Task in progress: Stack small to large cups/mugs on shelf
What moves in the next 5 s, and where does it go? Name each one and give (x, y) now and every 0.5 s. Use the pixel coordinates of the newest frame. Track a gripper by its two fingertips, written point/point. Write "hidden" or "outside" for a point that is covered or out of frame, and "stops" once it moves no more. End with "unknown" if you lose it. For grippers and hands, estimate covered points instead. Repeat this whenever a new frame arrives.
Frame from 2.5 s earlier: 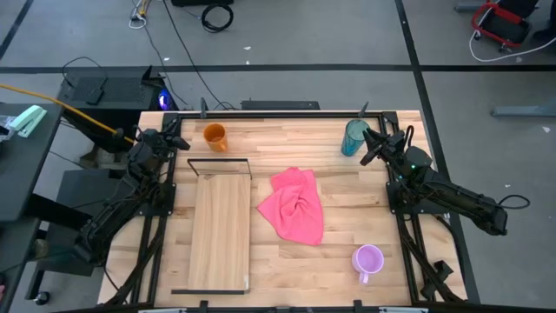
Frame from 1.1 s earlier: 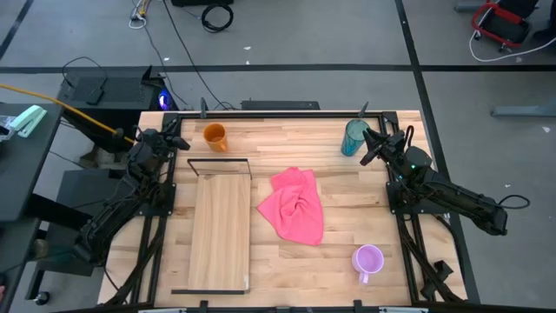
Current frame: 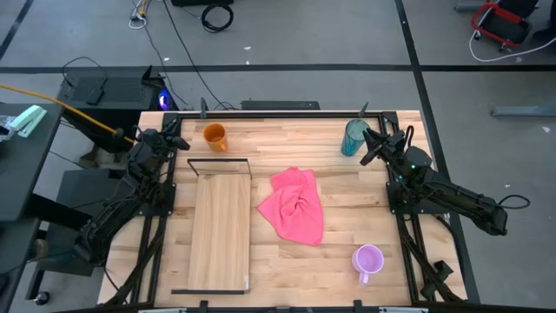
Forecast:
robot's left gripper: (176, 122)/(179, 123) (176, 123)/(179, 123) (175, 123)/(179, 123) (176, 124)/(179, 123) (163, 106)/(163, 107) (163, 109)/(163, 110) (179, 103)/(180, 104) (186, 94)/(187, 94) (190, 84)/(194, 85) (196, 101)/(200, 103) (201, 117)/(206, 119)
robot's right gripper: (363, 131)/(367, 128) (363, 131)/(367, 129) (363, 131)/(367, 129) (366, 127)/(369, 125) (396, 105)/(398, 104) (389, 99)/(392, 97) (373, 96)/(376, 95) (381, 102)/(384, 102) (374, 111)/(378, 111) (366, 122)/(370, 121) (368, 129)/(372, 128)

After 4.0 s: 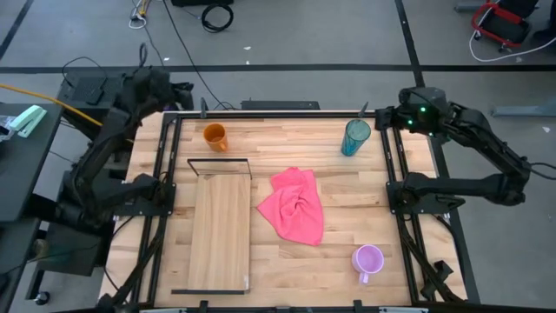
orange mug: (215, 137) (215, 137) (215, 137) (215, 137) (215, 137) (215, 137) (215, 137) (215, 137) (215, 138) (216, 142) (228, 143)
robot's left gripper: (190, 84)/(194, 85) (196, 101)/(200, 103) (201, 117)/(206, 119) (196, 122)/(202, 125) (195, 125)/(199, 129) (202, 133)/(208, 137) (203, 134)/(210, 137) (201, 132)/(208, 134) (202, 134)/(208, 136) (205, 135)/(206, 135) (218, 137)/(219, 137)
robot's right gripper: (374, 111)/(378, 111) (366, 122)/(370, 121) (368, 129)/(372, 128) (367, 130)/(371, 129) (367, 131)/(371, 130) (363, 137)/(367, 135) stops

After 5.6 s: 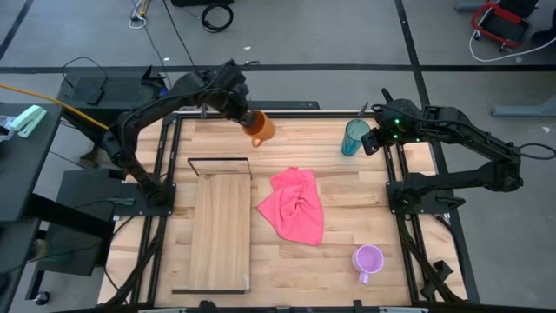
orange mug: (259, 128) (277, 165) (270, 218) (271, 234) (271, 241) stops
robot's left gripper: (249, 119)/(249, 119) (268, 153)/(268, 154) (267, 203)/(267, 203) (268, 222)/(268, 222) (270, 228)/(270, 228) (276, 225)/(278, 232) (287, 221)/(290, 230) (274, 202)/(277, 210) (275, 194)/(277, 201) (281, 193)/(284, 200) (285, 193)/(288, 201)
robot's right gripper: (362, 138)/(366, 136) (362, 138)/(366, 136) (361, 142)/(364, 140) (360, 145)/(363, 142) (359, 146)/(362, 143) (357, 153)/(360, 150) (362, 167)/(364, 164) (377, 188)/(379, 186) (377, 205)/(380, 201) (370, 159)/(374, 158) (373, 134)/(379, 134)

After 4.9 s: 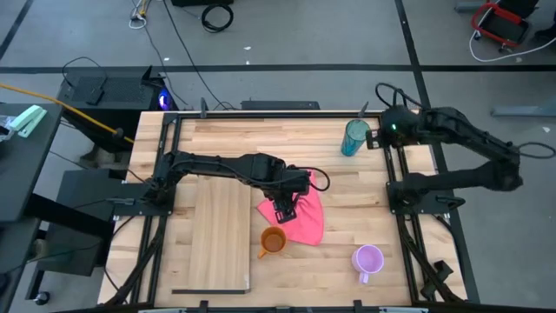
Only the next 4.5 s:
teal cup: (354, 137) (354, 137) (354, 137) (351, 137) (348, 136) (345, 135) (327, 141) (309, 147) (294, 148) (282, 142)
robot's left gripper: (285, 193)/(287, 201) (286, 193)/(288, 201) (286, 193)/(288, 201) (286, 193)/(288, 201) (286, 193)/(288, 200) (272, 179)/(274, 186) (261, 157)/(264, 163) (257, 144)/(260, 149) (250, 122)/(254, 126) (235, 99)/(238, 102)
robot's right gripper: (375, 138)/(380, 137) (368, 132)/(373, 131) (366, 130)/(371, 130) (366, 135)/(372, 134) (365, 133)/(366, 133) (354, 129)/(354, 129) (338, 125)/(338, 125) (311, 144)/(311, 144) (293, 133)/(293, 133) (284, 129)/(285, 129)

